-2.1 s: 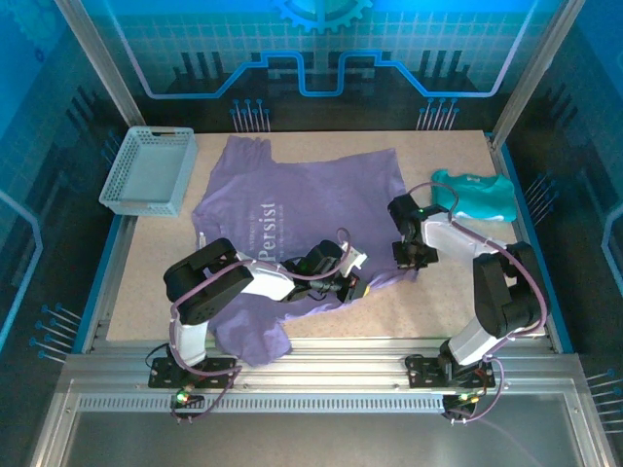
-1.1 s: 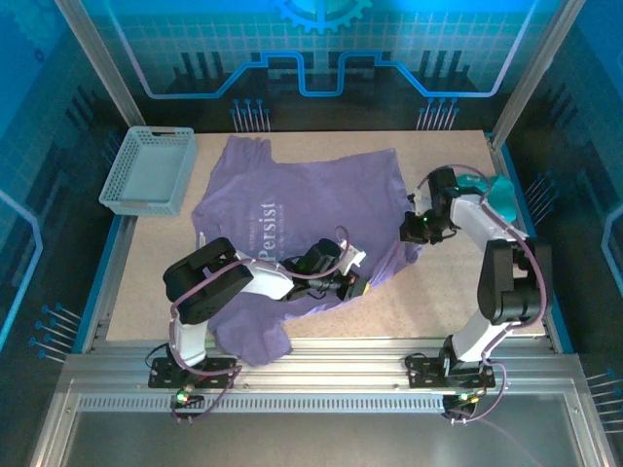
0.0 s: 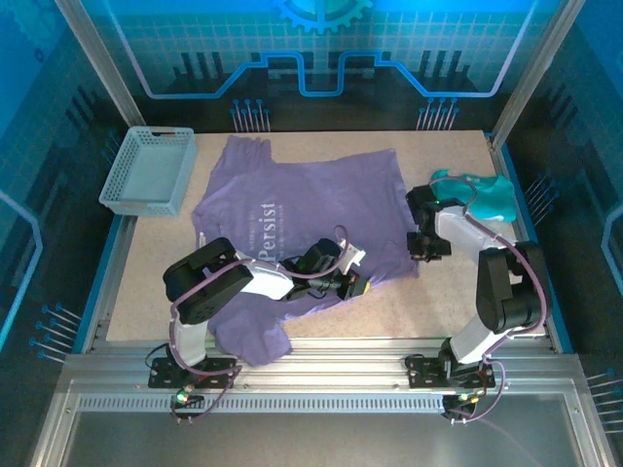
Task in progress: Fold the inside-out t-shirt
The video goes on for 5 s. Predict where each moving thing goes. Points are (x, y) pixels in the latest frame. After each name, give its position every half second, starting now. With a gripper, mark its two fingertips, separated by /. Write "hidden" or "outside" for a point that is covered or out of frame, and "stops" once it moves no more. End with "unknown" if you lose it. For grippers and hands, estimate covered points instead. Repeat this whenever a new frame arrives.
robot's left gripper: (367, 285)/(368, 285) (366, 286)/(367, 286) (367, 286)/(367, 286) (367, 286)/(367, 286) (361, 284)/(361, 284) (357, 281)/(357, 281) (357, 281)/(357, 281) (357, 281)/(357, 281) (357, 281)/(357, 281) (361, 285)/(361, 286) (371, 297)/(371, 297)
robot's right gripper: (423, 257)/(428, 257) (411, 271)/(424, 272) (405, 268)/(417, 270) (416, 272)/(418, 273) (389, 236)/(389, 236) (386, 230)/(393, 229) (382, 245)/(395, 241) (376, 239)/(387, 235) (385, 231)/(385, 231) (418, 256)/(418, 256) (414, 263)/(425, 265)

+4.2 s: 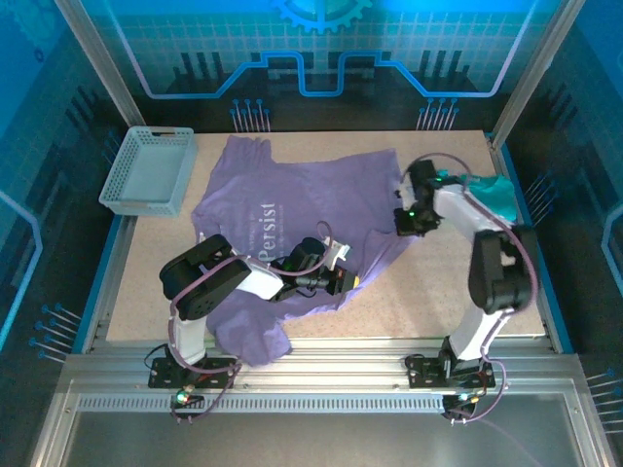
purple t-shirt: (289, 235) (293, 238) (296, 240) (296, 240) (296, 240) (296, 240) (296, 240) (296, 240) (296, 240) (297, 237) (302, 225)
robot's left gripper: (357, 281)/(357, 281) (371, 294)/(371, 294) (370, 297)/(370, 298) (370, 297)/(371, 297) (370, 297)/(371, 297) (370, 297)/(371, 297) (370, 298)/(370, 298) (370, 298)/(370, 298) (329, 265)/(342, 268) (269, 237)/(285, 230) (287, 202)/(302, 195)
robot's right gripper: (401, 233)/(401, 233) (420, 271)/(421, 271) (398, 255)/(413, 253) (387, 254)/(400, 249) (388, 260)/(401, 255) (386, 259)/(402, 253) (392, 263)/(403, 258) (397, 260)/(397, 260) (411, 244)/(411, 244) (409, 245)/(409, 245) (416, 236)/(416, 236)

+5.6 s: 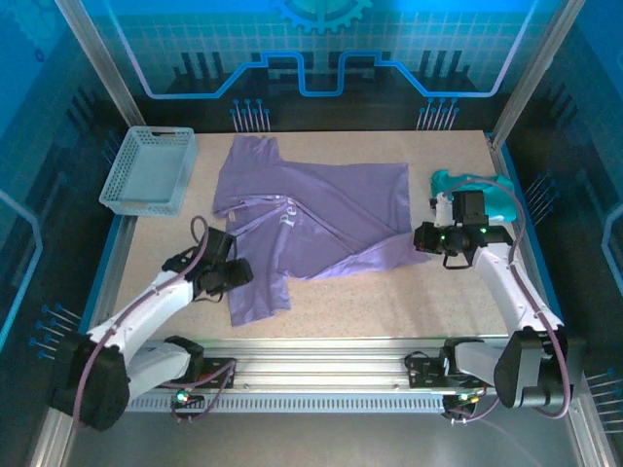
purple t-shirt: (304, 222) (304, 222) (303, 223) (302, 223) (298, 195) (317, 207) (317, 173) (301, 200) (292, 228) (308, 229) (309, 234)
robot's left gripper: (226, 282)/(245, 274) (224, 312)/(242, 306) (227, 317)/(234, 315) (234, 292)/(234, 292) (123, 165)/(123, 165) (147, 98)/(147, 98) (168, 69)/(169, 69) (33, 125)/(34, 125) (111, 51)/(111, 50) (221, 97)/(225, 96) (231, 154)/(246, 145)
robot's right gripper: (416, 238)/(416, 238) (413, 239)/(413, 239) (412, 243)/(412, 243) (414, 240)/(414, 240) (483, 170)/(483, 170) (498, 140)/(498, 140) (478, 108)/(478, 108) (550, 154)/(550, 154) (530, 128)/(530, 128) (433, 120)/(434, 120) (394, 164)/(409, 163)

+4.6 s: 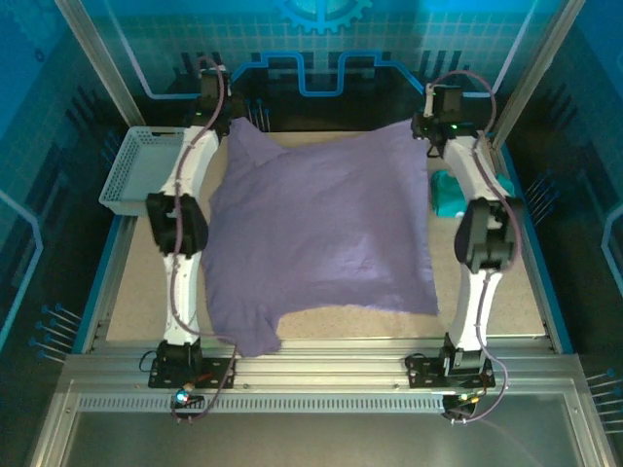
robot's left gripper: (226, 102)/(236, 100) (228, 163)/(243, 153) (236, 246)/(252, 236) (239, 261)/(256, 251) (231, 309)/(250, 298) (235, 264)/(253, 253) (237, 197)/(252, 185) (242, 178)/(253, 169) (241, 166)/(253, 156) (223, 172)/(238, 158) (220, 308)/(237, 297)
robot's right gripper: (419, 122)/(425, 122) (388, 182)/(403, 182) (426, 277)/(442, 283) (427, 299)/(437, 304) (429, 292)/(429, 292) (428, 286)/(428, 286) (426, 284)/(426, 284) (426, 278)/(426, 278) (427, 272)/(427, 272) (426, 272)/(426, 272) (415, 267)/(415, 267)

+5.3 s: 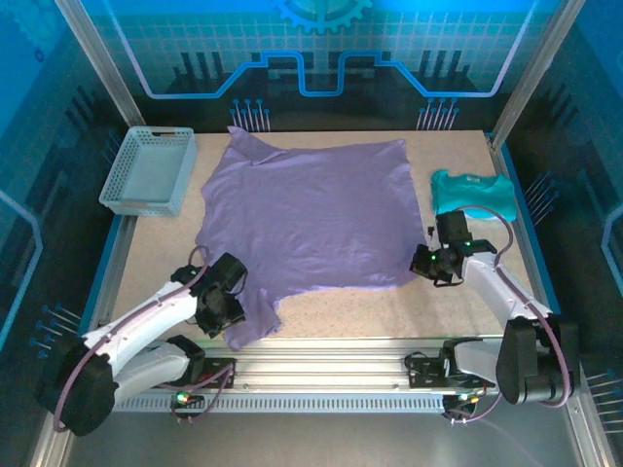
purple t-shirt: (306, 225) (306, 225) (307, 225) (310, 219) (310, 210) (310, 201) (311, 195) (311, 195) (313, 201) (318, 212) (321, 218)
robot's left gripper: (222, 330)/(236, 323) (226, 334)/(238, 328) (235, 327)/(235, 326) (222, 278)/(223, 277) (220, 232)/(220, 232) (218, 207)/(219, 207) (222, 192)/(229, 184) (221, 221)/(232, 208) (227, 251)/(237, 239) (227, 257)/(236, 245) (222, 261)/(229, 251)
robot's right gripper: (415, 267)/(415, 267) (420, 272)/(420, 272) (425, 278)/(425, 278) (430, 270)/(430, 270) (425, 239)/(425, 239) (419, 219)/(419, 219) (410, 200)/(419, 205) (389, 220)/(402, 224) (407, 240)/(417, 242) (365, 228)/(380, 224) (267, 257)/(277, 243)

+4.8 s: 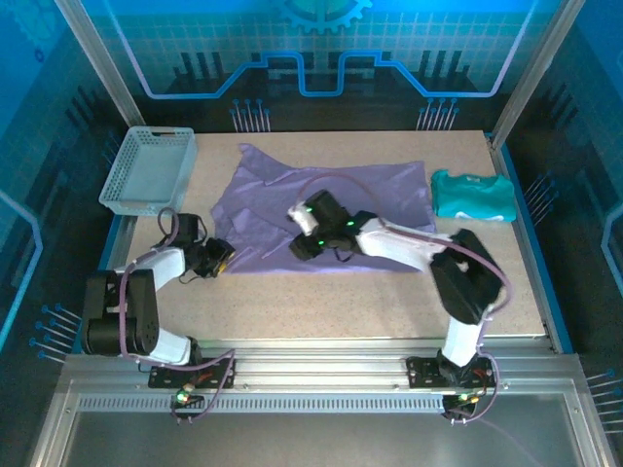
purple t-shirt: (321, 218) (321, 218) (321, 218) (321, 218) (321, 218) (321, 218) (321, 218) (321, 220) (321, 230) (321, 242) (321, 246)
robot's left gripper: (224, 264)/(231, 254) (223, 261)/(229, 251) (223, 260)/(230, 251) (223, 261)/(230, 250) (221, 260)/(229, 247) (253, 232)/(263, 223) (250, 182)/(259, 173) (240, 233)/(250, 222) (237, 271)/(247, 260) (228, 225)/(239, 213) (231, 220)/(242, 209)
robot's right gripper: (295, 247)/(307, 236) (262, 261)/(270, 248) (268, 249)/(268, 249) (296, 202)/(300, 201) (317, 211)/(327, 209) (330, 222)/(340, 220) (342, 223)/(352, 220) (405, 242)/(417, 244) (412, 272)/(420, 274) (412, 201)/(428, 206) (414, 181)/(427, 185)

